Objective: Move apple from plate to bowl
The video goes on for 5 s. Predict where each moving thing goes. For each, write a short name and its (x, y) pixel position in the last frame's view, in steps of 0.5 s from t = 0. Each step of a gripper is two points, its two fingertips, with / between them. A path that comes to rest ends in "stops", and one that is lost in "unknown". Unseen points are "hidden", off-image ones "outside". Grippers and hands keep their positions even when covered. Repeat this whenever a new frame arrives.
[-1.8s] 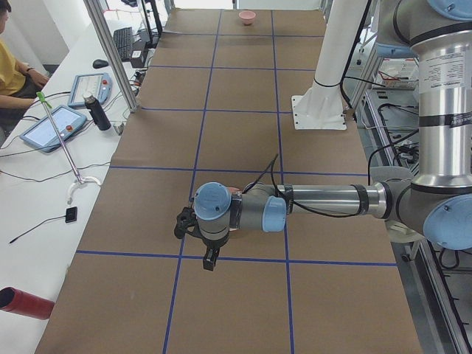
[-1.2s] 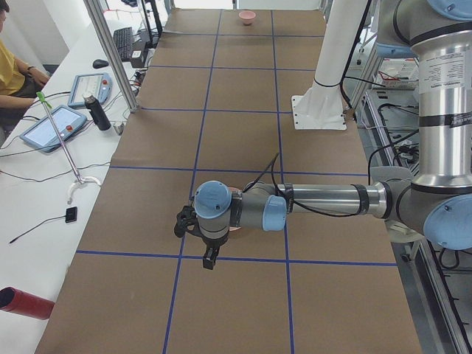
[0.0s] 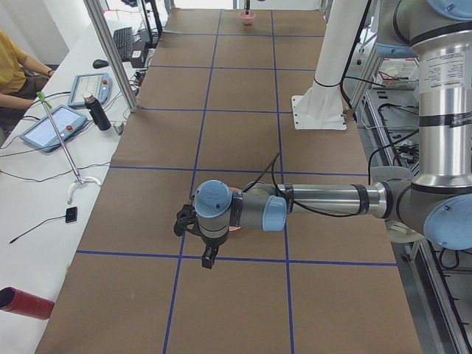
small pink bowl: (247, 18) (247, 18) (247, 18) (247, 18) (229, 20) (212, 24) (213, 52) (215, 81) (216, 100) (217, 102) (217, 104)
robot's right gripper: (247, 20)/(245, 14) (247, 19)/(247, 14) (248, 20)/(248, 17) (244, 18)/(244, 18) (226, 8)/(226, 8) (213, 24)/(213, 24) (213, 61)/(213, 61) (220, 90)/(220, 90) (221, 100)/(221, 100) (223, 102)/(223, 102) (216, 100)/(219, 96)

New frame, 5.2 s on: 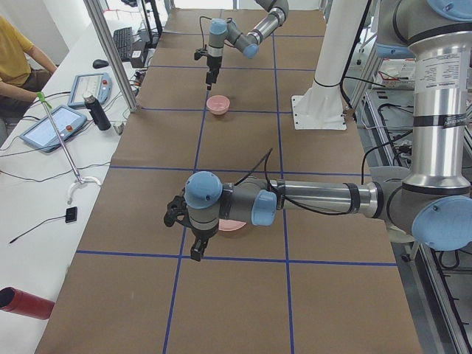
red and yellow apple: hidden hidden hidden hidden hidden hidden (239, 200) (239, 199) (238, 193) (238, 187) (236, 177)
robot's left gripper: (201, 256)/(212, 231) (184, 242)/(197, 218) (187, 234)/(198, 210) (199, 224)/(207, 202) (217, 214)/(222, 193) (227, 208)/(232, 189) (231, 206)/(237, 188) (235, 207)/(241, 190) (236, 210)/(242, 193) (236, 206)/(241, 191) (231, 185)/(237, 171)
robot's right gripper: (210, 95)/(215, 89) (198, 73)/(202, 66) (199, 43)/(198, 37) (213, 20)/(211, 14) (225, 15)/(223, 9) stops

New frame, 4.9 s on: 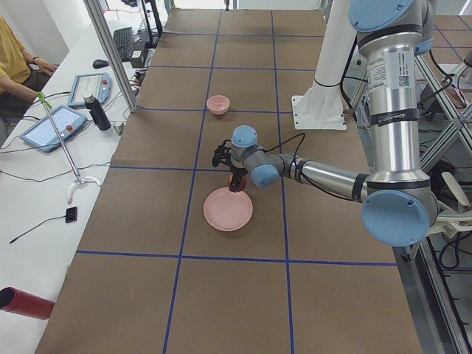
red and yellow apple: (237, 182) (230, 148) (223, 113) (223, 97) (223, 97) (222, 100) (220, 103) stops
robot's left gripper: (233, 189)/(239, 175) (220, 157)/(225, 144) (221, 119)/(223, 108) (223, 101)/(224, 91) (223, 104)/(224, 95) (222, 107)/(223, 97) (222, 108)/(222, 98) (220, 108)/(221, 96) (217, 109)/(218, 97) (210, 126)/(215, 113) (196, 161)/(206, 147)

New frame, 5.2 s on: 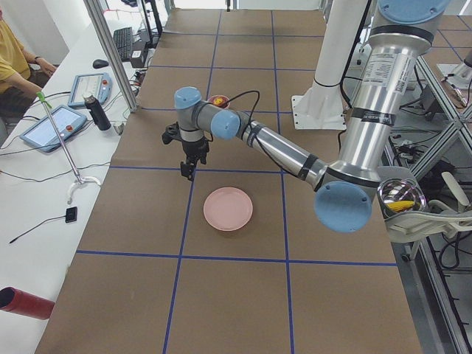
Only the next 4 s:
robot's left gripper: (191, 179)/(203, 164) (191, 226)/(205, 206) (207, 272)/(217, 246) (211, 270)/(217, 242) (208, 264)/(214, 236) stops

